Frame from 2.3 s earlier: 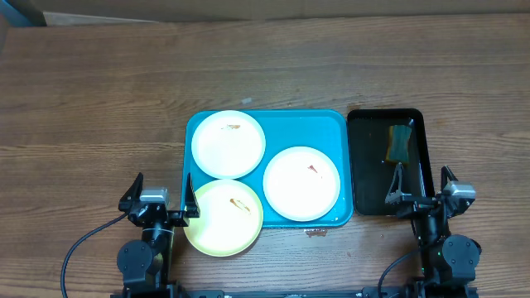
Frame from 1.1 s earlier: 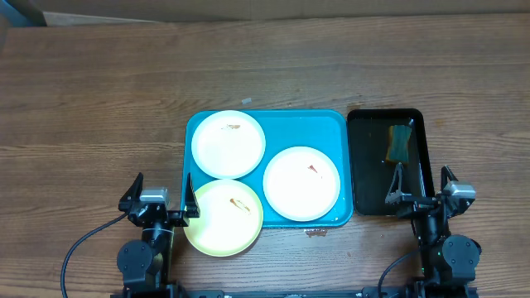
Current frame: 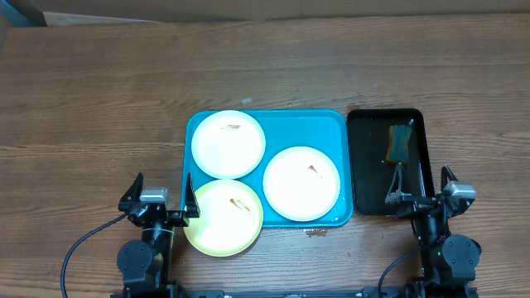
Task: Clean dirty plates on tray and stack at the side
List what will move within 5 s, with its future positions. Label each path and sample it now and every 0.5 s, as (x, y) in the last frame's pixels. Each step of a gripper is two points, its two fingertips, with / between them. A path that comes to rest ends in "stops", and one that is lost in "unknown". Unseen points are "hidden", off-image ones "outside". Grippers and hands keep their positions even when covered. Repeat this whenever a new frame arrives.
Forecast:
robot's left gripper: (144, 175)/(189, 175) (144, 175)/(189, 175) (144, 175)/(189, 175) (144, 175)/(189, 175) (143, 178)/(188, 178) (143, 162)/(190, 164) (214, 150)/(236, 148) (255, 170)/(270, 170) (265, 178)/(274, 178) stops
robot's right gripper: (399, 165)/(441, 168) (399, 165)/(441, 168) (399, 165)/(441, 168) (399, 165)/(441, 168) (402, 166)/(444, 171) (403, 139)/(448, 148) (394, 137)/(427, 146) (384, 147)/(415, 157) stops

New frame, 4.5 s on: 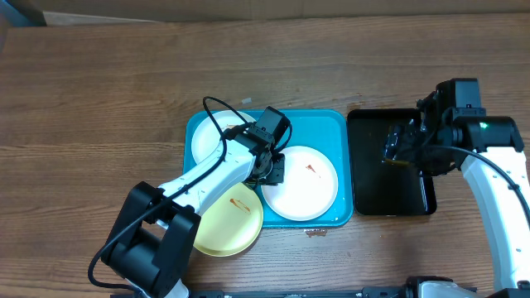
green and yellow sponge: (399, 144) (399, 144) (399, 144) (399, 144) (399, 144) (399, 144) (399, 145) (399, 145) (398, 149) (397, 154) (397, 155)
robot's right gripper: (383, 148)/(414, 159) (383, 148)/(414, 159) (383, 148)/(414, 159) (383, 148)/(414, 159) (383, 148)/(414, 159) (383, 149)/(414, 160) (388, 146)/(419, 157) (388, 142)/(417, 151) (389, 155)/(406, 160) (387, 165)/(405, 171) (389, 146)/(410, 152)

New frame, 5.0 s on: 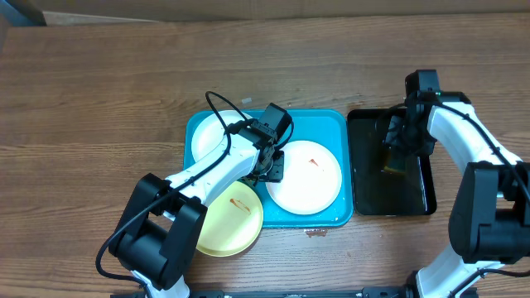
green and yellow sponge: (397, 155) (396, 156) (395, 156) (394, 156) (393, 155) (391, 155) (390, 155) (389, 156) (389, 158) (388, 160) (387, 163)
robot's right gripper: (389, 146)/(410, 152) (382, 149)/(408, 158) (381, 150)/(405, 158) (384, 152)/(401, 158) (392, 155)/(393, 155) (382, 146)/(403, 153) (390, 149)/(393, 150) (385, 150)/(398, 154) (384, 152)/(398, 156) (391, 155)/(391, 155) (391, 157)/(391, 157)

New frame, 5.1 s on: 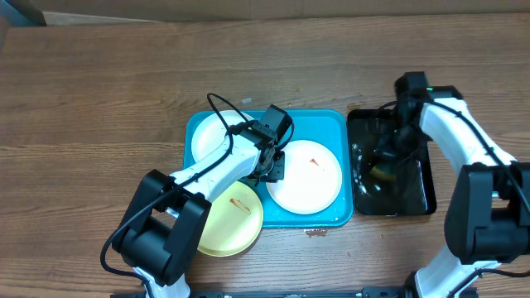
green and yellow sponge: (387, 163) (382, 164) (378, 166) (373, 167) (374, 166) (379, 164) (385, 166) (388, 161) (387, 164) (358, 161) (329, 159)
robot's right gripper: (386, 161)/(386, 161) (377, 164)/(377, 164) (379, 162)/(379, 162) (362, 158)/(389, 165) (371, 165)/(380, 168) (379, 160)/(379, 160) (389, 165)/(389, 165) (392, 160)/(392, 160) (390, 162)/(390, 162) (333, 166)/(333, 166) (319, 156)/(319, 156)

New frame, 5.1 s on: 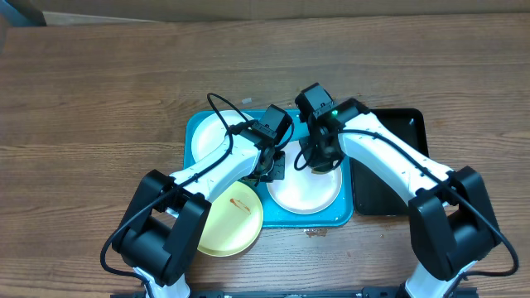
green and yellow sponge: (323, 158) (318, 162) (313, 166) (309, 176) (322, 160) (345, 153) (369, 159) (389, 164) stops
robot's right gripper: (321, 157)/(321, 157) (322, 162)/(322, 162) (314, 169)/(314, 169) (310, 192)/(310, 192) (314, 158)/(314, 158) (380, 151)/(380, 151) (380, 161)/(399, 164) (378, 155)/(398, 159) (382, 154)/(390, 156) (383, 167)/(393, 169) (375, 151)/(403, 157)

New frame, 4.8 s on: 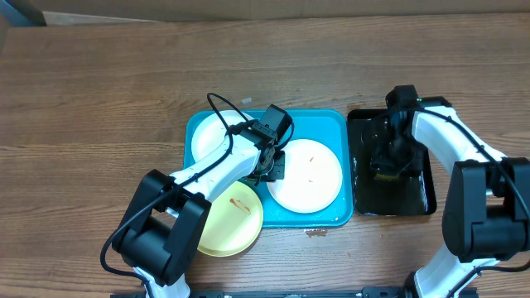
green and yellow sponge: (388, 163) (388, 161) (388, 161) (388, 159) (386, 161) (384, 163) (365, 166) (334, 170) (329, 171) (321, 175) (316, 182)
robot's right gripper: (377, 169)/(401, 174) (374, 150)/(404, 156) (373, 147)/(402, 153) (372, 152)/(399, 157) (387, 164)/(388, 164) (385, 165)/(386, 165) (363, 158)/(364, 158) (326, 166)/(327, 166) (326, 170)/(327, 170) (318, 176)/(321, 176) (313, 187)/(316, 186)

